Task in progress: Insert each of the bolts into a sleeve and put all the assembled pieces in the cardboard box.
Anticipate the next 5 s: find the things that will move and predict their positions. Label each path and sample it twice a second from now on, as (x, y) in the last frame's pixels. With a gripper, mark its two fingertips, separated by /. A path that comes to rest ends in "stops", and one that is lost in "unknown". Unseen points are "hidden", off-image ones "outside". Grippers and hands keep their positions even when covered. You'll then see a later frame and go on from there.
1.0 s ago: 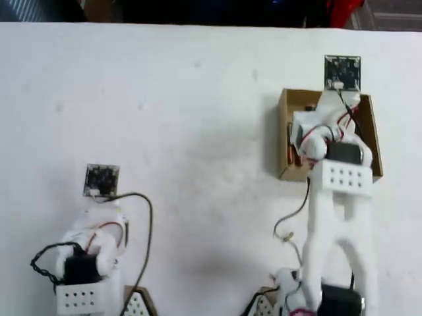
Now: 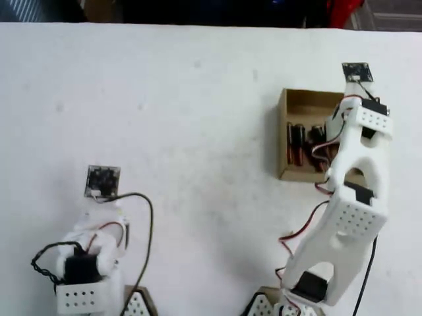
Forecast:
right gripper: (327, 143)/(339, 140) (324, 143)/(338, 139) (328, 123)/(343, 120) (304, 126)/(320, 122) (318, 150)/(335, 147) (313, 205)/(322, 204) (307, 216)/(316, 215) (293, 178)/(300, 177) (278, 182)/(285, 181) (271, 198)/(277, 197) (278, 208)/(284, 208)

